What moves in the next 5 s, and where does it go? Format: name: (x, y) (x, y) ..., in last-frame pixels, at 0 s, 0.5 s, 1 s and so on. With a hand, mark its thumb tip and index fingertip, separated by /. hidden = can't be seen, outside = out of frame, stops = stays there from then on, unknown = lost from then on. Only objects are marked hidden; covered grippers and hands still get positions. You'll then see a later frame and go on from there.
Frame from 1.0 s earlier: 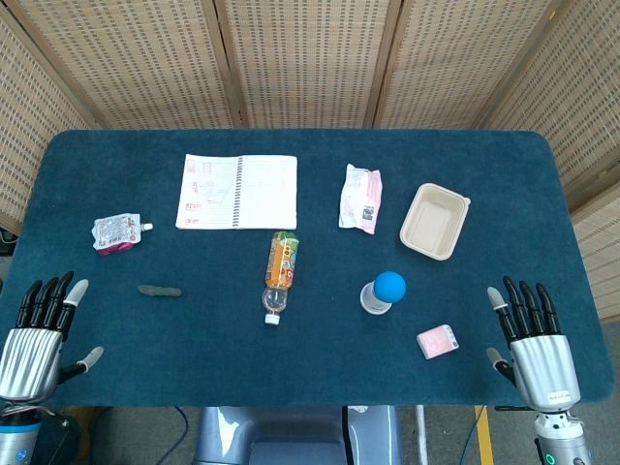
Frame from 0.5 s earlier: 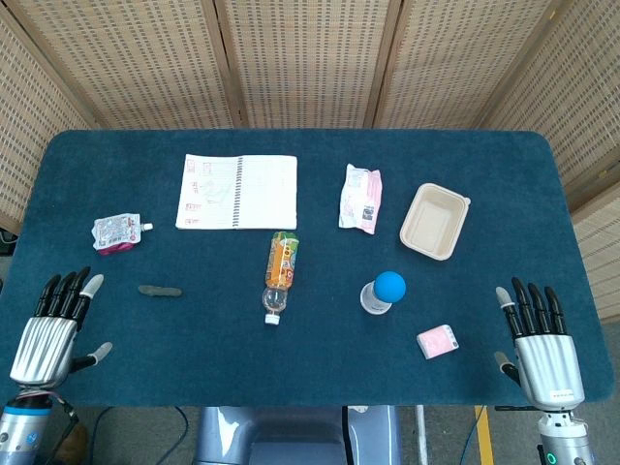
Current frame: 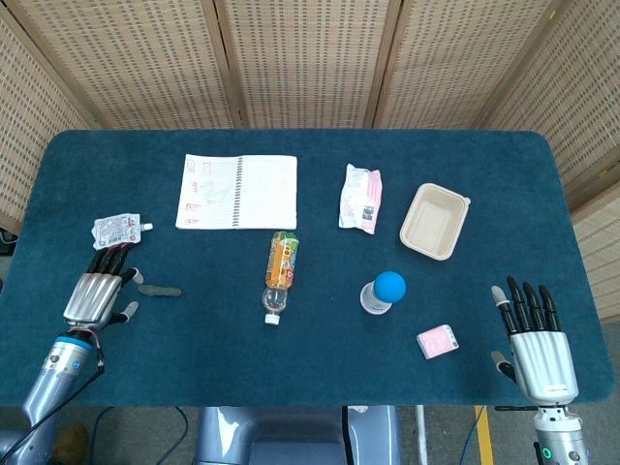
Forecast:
gray clay strip: (160, 291) (160, 291) (160, 291) (160, 291) (160, 290) (161, 290) (167, 282) (190, 270) (261, 274) (307, 277) (332, 277)
left robot hand: (136, 304)/(141, 282) (146, 298)/(150, 280) (148, 295)/(152, 279) (149, 294)/(152, 283) (150, 293)/(152, 284) (151, 292)/(153, 284) (156, 285)/(158, 277) (180, 276)/(183, 266) (252, 281)/(257, 270) (296, 283)/(301, 273) (320, 281)/(325, 272)
right robot hand: (493, 354)/(494, 288) (493, 353)/(495, 287) (493, 352)/(495, 287) (494, 352)/(496, 286) (493, 353)/(495, 287) (492, 353)/(495, 287) (491, 353)/(493, 287) (486, 344)/(486, 279) (446, 312)/(434, 264) (394, 290)/(373, 260) (373, 285)/(352, 261)

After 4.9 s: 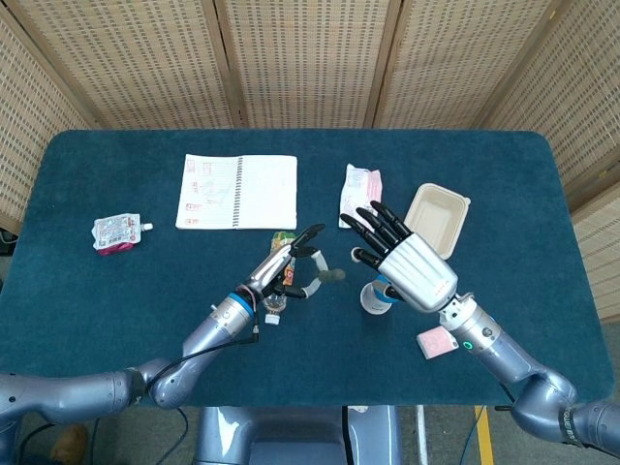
gray clay strip: (331, 276) (335, 279) (336, 280) (336, 282) (337, 285) (337, 286) (338, 288) (337, 287) (335, 282) (334, 274) (319, 254)
left robot hand: (320, 280)/(325, 271) (323, 283)/(328, 273) (323, 284)/(328, 274) (323, 285)/(327, 277) (323, 288)/(327, 279) (324, 289)/(328, 280) (325, 290)/(328, 282) (324, 289)/(327, 280) (322, 286)/(325, 277) (316, 280)/(319, 272) (274, 257)/(277, 251)
right robot hand: (375, 284)/(355, 260) (364, 287)/(344, 266) (354, 289)/(334, 269) (348, 290)/(330, 273) (345, 292)/(327, 277) (343, 293)/(327, 279) (341, 293)/(328, 282) (339, 292)/(329, 283) (338, 288)/(330, 281) (344, 279)/(337, 274) (360, 258)/(353, 252)

